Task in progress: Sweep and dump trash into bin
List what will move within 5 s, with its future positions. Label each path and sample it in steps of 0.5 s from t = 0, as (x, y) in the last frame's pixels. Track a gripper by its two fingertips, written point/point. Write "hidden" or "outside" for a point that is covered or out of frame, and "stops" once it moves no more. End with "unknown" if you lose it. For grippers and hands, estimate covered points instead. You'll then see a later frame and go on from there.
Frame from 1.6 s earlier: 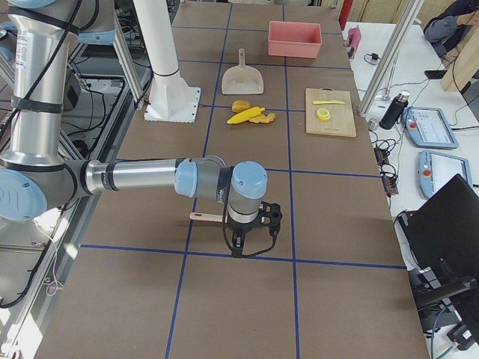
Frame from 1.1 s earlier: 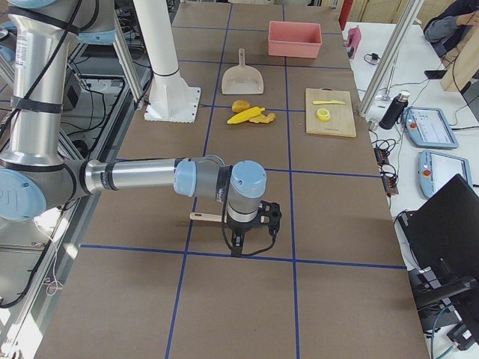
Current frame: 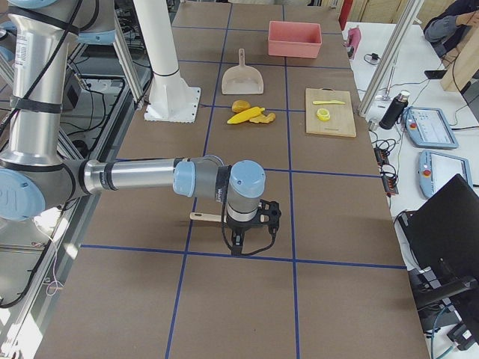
beige hand brush: (229, 219) (229, 219) (229, 219) (229, 219) (229, 219) (229, 219) (234, 218) (243, 216) (252, 214) (259, 207) (266, 199)
robot's left gripper: outside/(268, 4) outside/(269, 2) outside outside outside/(281, 3) (284, 3)/(274, 9) (276, 25)/(263, 30) (268, 43)/(254, 47) (254, 52)/(239, 54) (249, 54)/(235, 56) (251, 61)/(237, 62)
robot's right gripper: (238, 225)/(236, 251) (229, 218)/(227, 244) (222, 210)/(219, 234) (214, 205)/(210, 227) (206, 210)/(202, 230) (203, 216)/(200, 234) (205, 219)/(204, 224) (211, 212)/(210, 218) (227, 210)/(226, 216) (235, 207)/(234, 213) (239, 200)/(239, 205)

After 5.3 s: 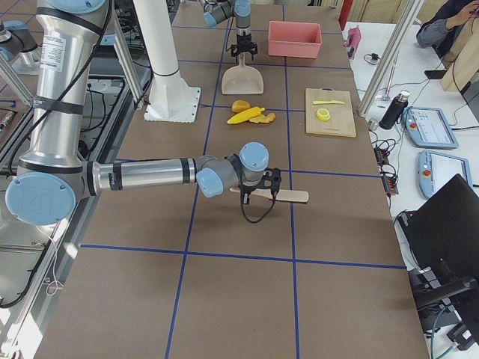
beige hand brush: (271, 194) (274, 151) (265, 139) (254, 131) (245, 123) (245, 121) (244, 119) (242, 117) (240, 115) (238, 114) (238, 111)
beige dustpan: (242, 76) (242, 76) (243, 75) (244, 74) (245, 75) (247, 83) (249, 89) (248, 90) stops
robot's left gripper: (252, 64)/(238, 65) (252, 65)/(238, 67) (249, 66)/(237, 67) (241, 66)/(240, 66) (241, 64)/(241, 64) (246, 73)/(245, 73) (244, 77)/(244, 77) (242, 79)/(242, 79) stops
robot's right gripper: (246, 184)/(245, 190) (246, 146)/(246, 152) (240, 119)/(239, 124) (227, 115)/(227, 120) (218, 131)/(219, 136) (219, 126)/(220, 131) (221, 116)/(221, 121) (216, 120)/(216, 125) (215, 119)/(215, 123) (213, 110)/(214, 114) (213, 103)/(213, 107)

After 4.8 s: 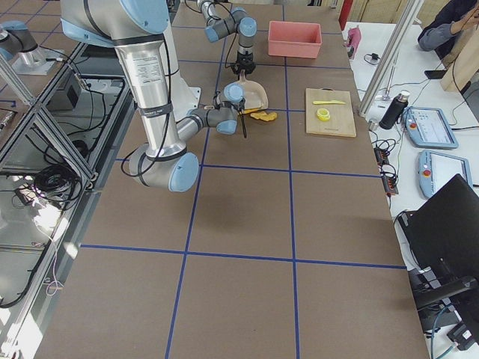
beige hand brush: (237, 113) (239, 109) (243, 106) (251, 113) (252, 118) (254, 123) (249, 118) (243, 111) (239, 106) (240, 102) (242, 99)
yellow corn cob: (244, 112) (244, 111) (244, 111) (242, 110) (241, 110) (241, 110) (242, 106) (243, 102) (244, 99) hidden hidden
tan ginger root: (263, 116) (263, 116) (264, 116) (264, 117) hidden hidden hidden hidden (260, 102) (259, 104) (257, 105)
robot's right gripper: (213, 106)/(214, 110) (213, 101)/(214, 106) (220, 103)/(220, 107) (226, 112)/(227, 117) (231, 128)/(231, 133) (232, 127)/(232, 132) (227, 121)/(227, 126) (221, 112)/(222, 116) (213, 106)/(214, 110) (211, 100)/(211, 104) (214, 99)/(214, 103)

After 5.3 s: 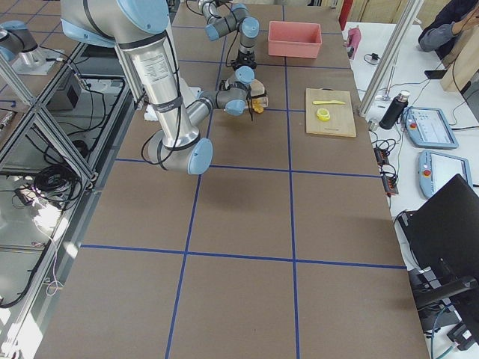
beige hand brush: (242, 97) (254, 102) (264, 106) (259, 107) (253, 109) (249, 107) (248, 102) (245, 97) (246, 94) (250, 91) (253, 88)
beige dustpan: (246, 90) (246, 90) (246, 91) (246, 91) (246, 91) (247, 90) (249, 89) (250, 89) (255, 87) (263, 84) (270, 80)
yellow corn cob: hidden hidden (240, 96) (241, 95) (243, 94) (243, 93) hidden hidden hidden hidden (272, 83)
tan ginger root: (257, 106) hidden hidden hidden hidden hidden hidden hidden hidden hidden (276, 87)
robot's left gripper: (241, 77)/(241, 77) (241, 78)/(241, 78) (241, 77)/(241, 77) (241, 77)/(241, 77) (241, 77)/(241, 77) (242, 77)/(242, 77) (243, 76)/(243, 76) (243, 76)/(243, 76) (246, 78)/(246, 78) (252, 77)/(252, 77) (259, 75)/(259, 75)
robot's right gripper: (218, 97)/(219, 101) (232, 99)/(232, 103) (240, 112)/(241, 116) (237, 110)/(238, 115) (228, 108)/(228, 112) (220, 108)/(219, 112) (217, 103)/(217, 107) (216, 99)/(216, 103) (219, 94)/(219, 98) (222, 90)/(221, 95) (226, 85)/(225, 90)

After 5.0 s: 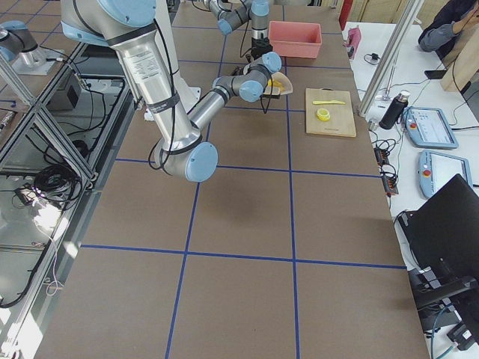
beige hand brush: (254, 88) (265, 96) (268, 116) (270, 138) (270, 160) (258, 185) (245, 210) (235, 227) (228, 233) (221, 240) (224, 239)
beige dustpan: (271, 80) (278, 76) (291, 57) (304, 37) (313, 20) (300, 14) (287, 8) (280, 5) stops
yellow corn cob: (272, 83) (278, 79) (291, 60) (305, 40) (313, 23) (301, 16) (288, 10) (281, 7) stops
brown potato: hidden hidden hidden hidden (304, 25) (292, 16) (281, 8) (274, 5) (273, 7) stops
tan ginger root: (276, 87) (283, 81) (297, 60) (313, 37) (322, 18) (308, 13) (295, 8) (287, 6) stops
robot's left gripper: (259, 75)/(259, 75) (264, 72)/(264, 72) (280, 55)/(280, 55) (292, 34)/(292, 34) (287, 15)/(287, 15) (272, 3)/(272, 3) (260, 3)/(260, 3) (257, 8)/(257, 8) (256, 8)/(256, 8) (258, 3)/(258, 3) outside
robot's right gripper: (226, 85)/(225, 90) (234, 90)/(233, 95) (242, 107)/(241, 112) (242, 135)/(241, 140) (238, 161)/(236, 166) (236, 186)/(236, 191) (223, 214)/(223, 220) (202, 229)/(202, 235) (191, 234)/(190, 241) (192, 238)/(191, 244) (198, 233)/(198, 240)

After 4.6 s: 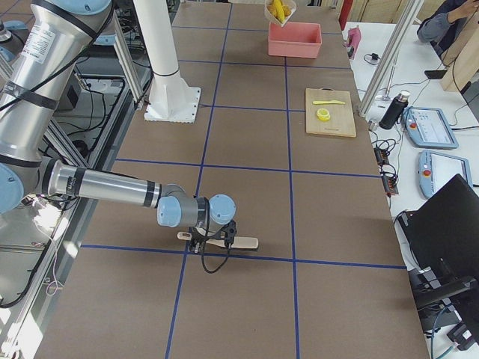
beige hand brush: (219, 242) (225, 238) (232, 234) stops
beige dustpan: (280, 8) (283, 7) (287, 6) (287, 9) (287, 13) (287, 12) (284, 2) (289, 1) (290, 14) (278, 41) (265, 54)
yellow corn cob: (278, 10) (282, 10) (285, 10) (290, 20) (295, 32) (298, 40) (298, 40) (297, 40) (297, 40) hidden hidden
brown potato: (272, 10) (275, 10) (278, 9) (279, 19) (279, 31) (279, 38) (279, 38) (279, 38) (279, 38) hidden hidden
robot's left gripper: (259, 1)/(259, 1) outside outside outside outside outside outside outside (285, 1)/(285, 1) (271, 36)/(271, 36) (259, 54)/(259, 54)
robot's right gripper: (192, 238)/(191, 244) (200, 232)/(199, 238) (205, 230)/(204, 236) (208, 229)/(207, 235) (210, 228)/(210, 234) (210, 228)/(210, 234) (210, 228)/(210, 234) (210, 228)/(210, 235) (210, 228)/(210, 236) (212, 222)/(211, 240) (222, 218)/(220, 240)

